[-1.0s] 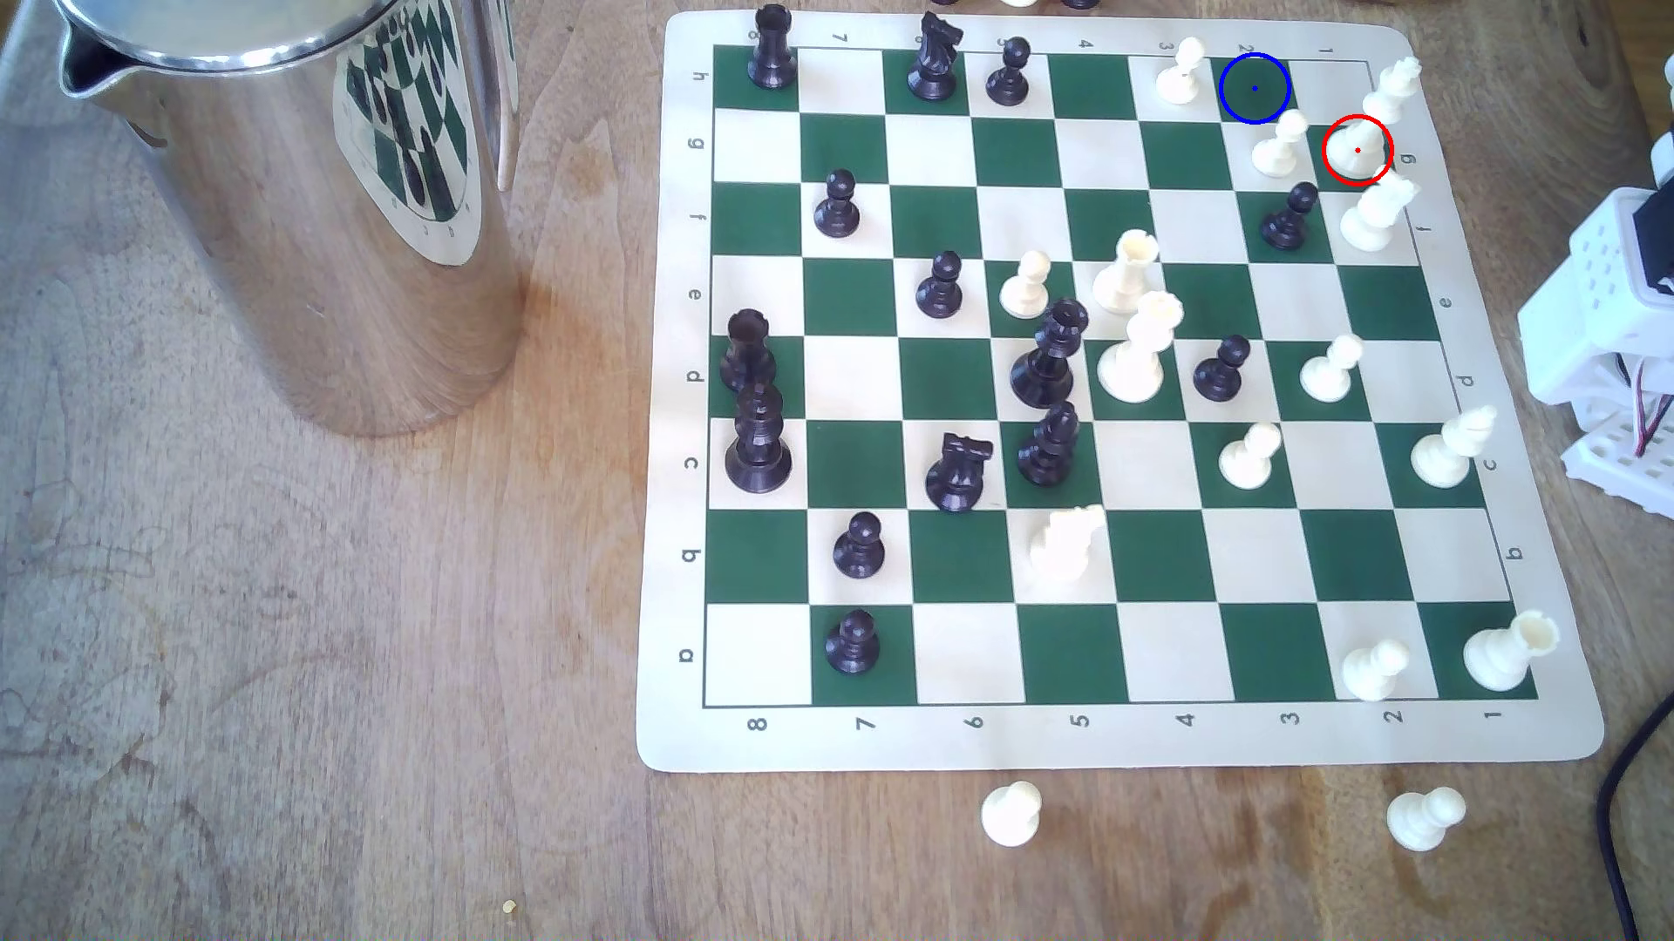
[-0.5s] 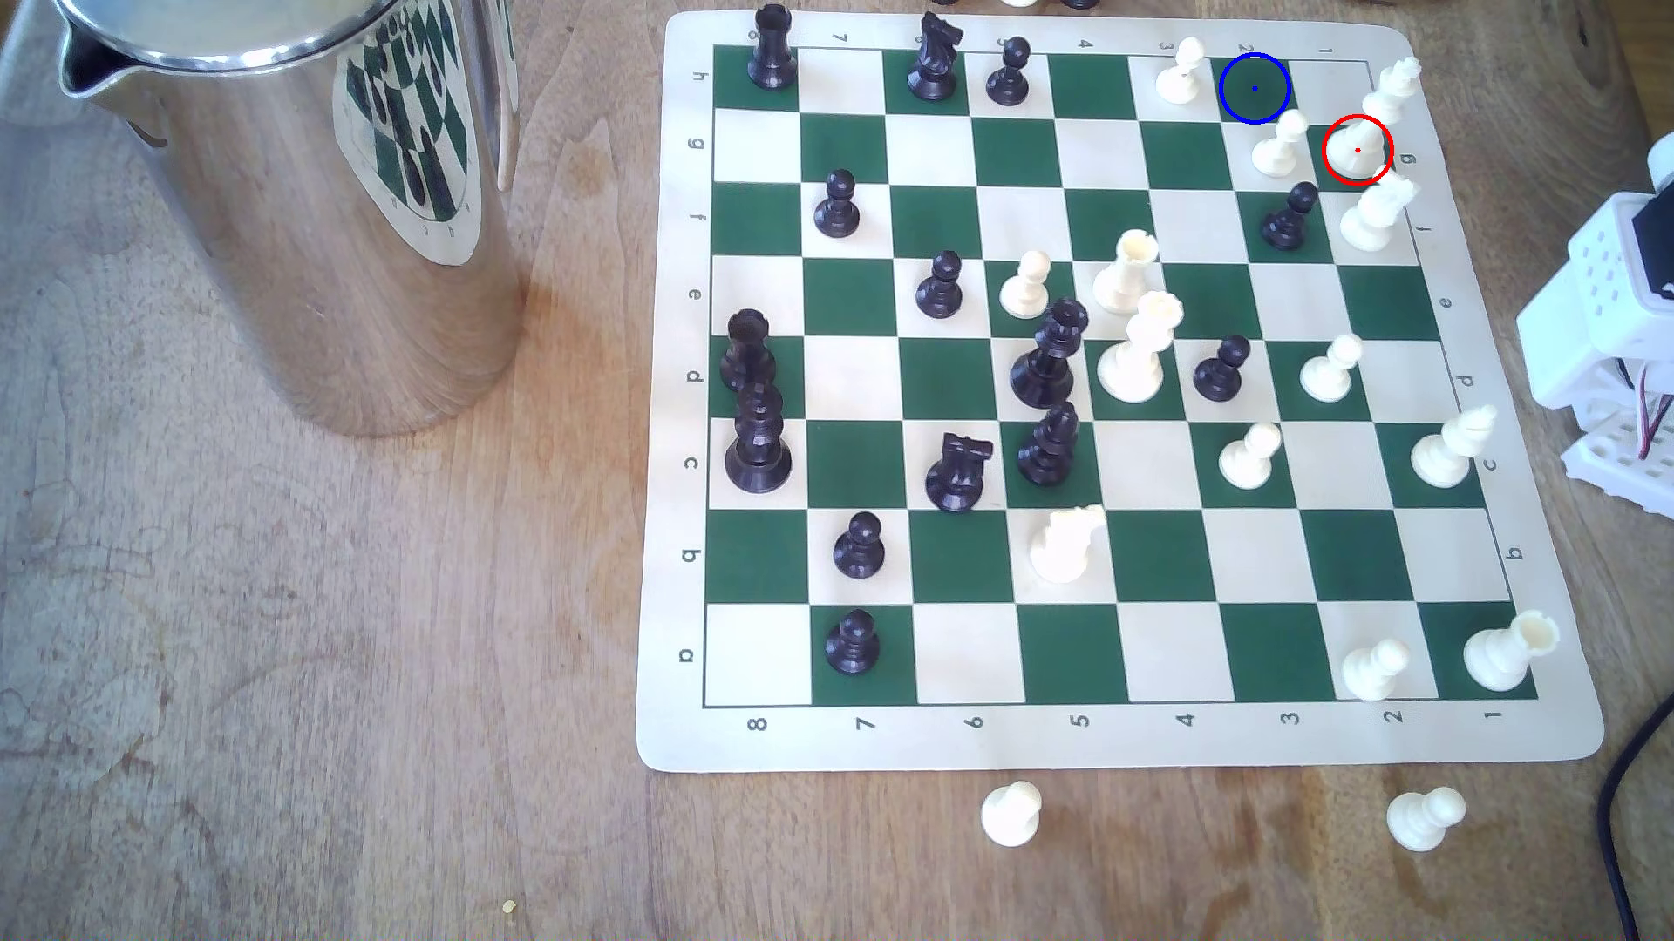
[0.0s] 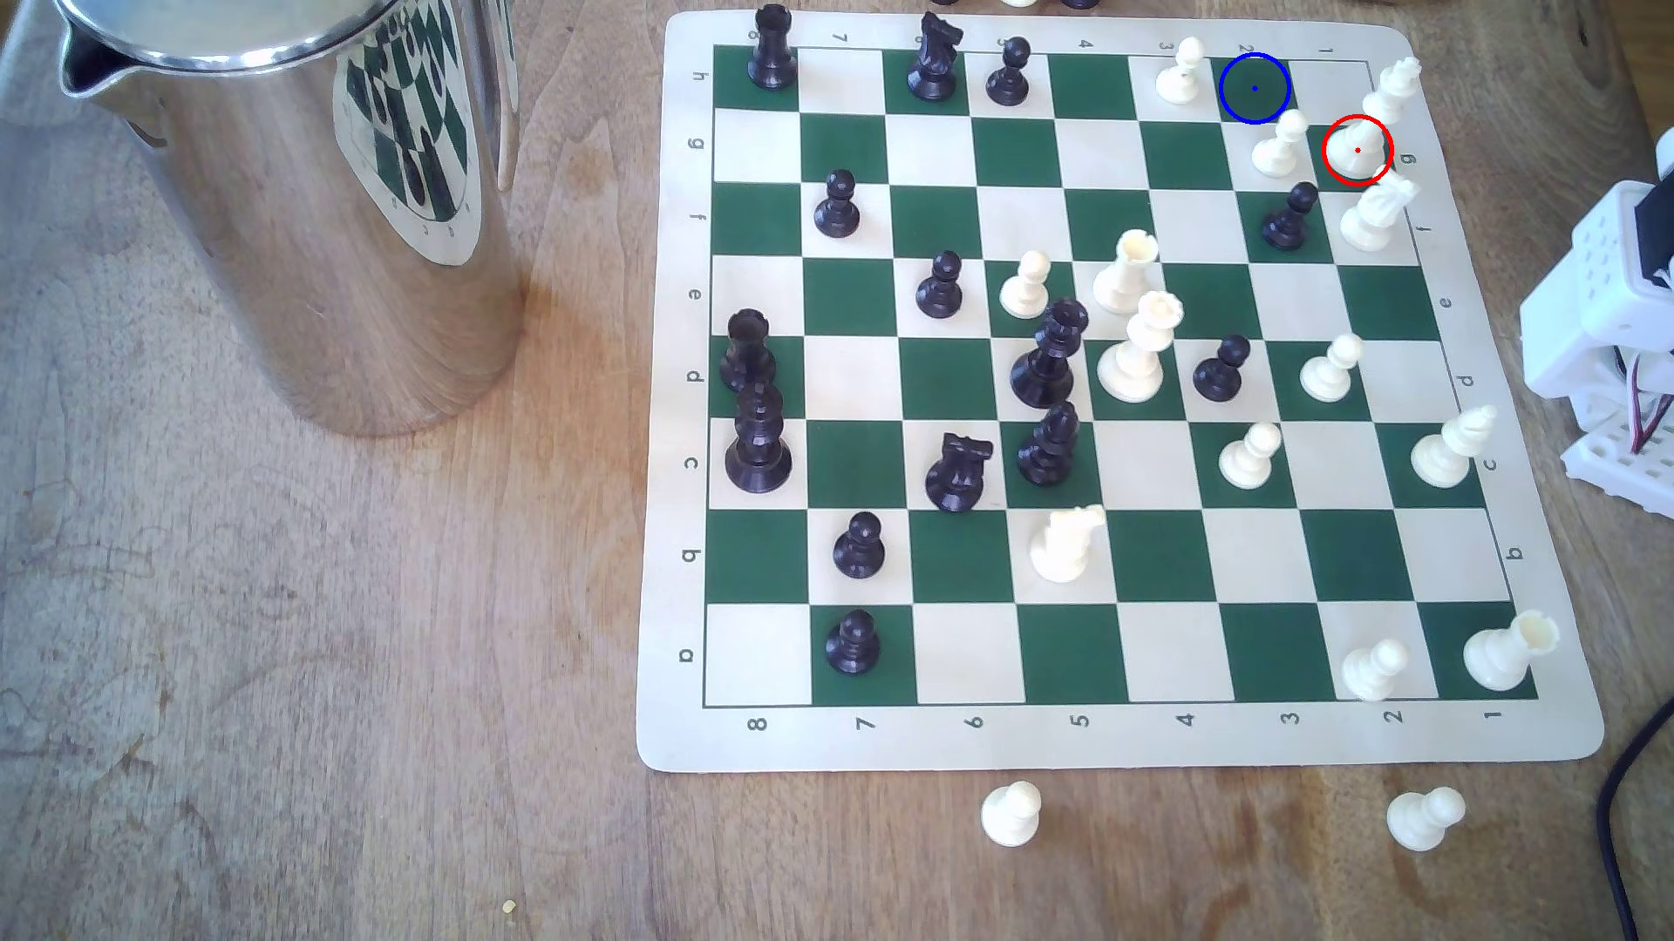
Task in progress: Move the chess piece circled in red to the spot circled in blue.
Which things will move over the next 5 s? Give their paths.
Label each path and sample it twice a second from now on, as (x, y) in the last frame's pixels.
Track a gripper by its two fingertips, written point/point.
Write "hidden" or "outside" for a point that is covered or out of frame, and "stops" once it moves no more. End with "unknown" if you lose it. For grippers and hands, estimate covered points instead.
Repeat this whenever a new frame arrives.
white chess king: (1376, 120) (1376, 120) (1376, 120) (1376, 120) (1376, 120) (1376, 120) (1376, 120) (1376, 118) (1384, 85) (1362, 58) (1317, 50)
gripper: outside outside outside (1500, 90)/(1537, 58) (1465, 116)/(1504, 89) (1409, 128)/(1446, 104) (1376, 108)/(1404, 90) (1368, 108)/(1387, 96) (1374, 111)/(1384, 104) outside (1292, 7)/outside

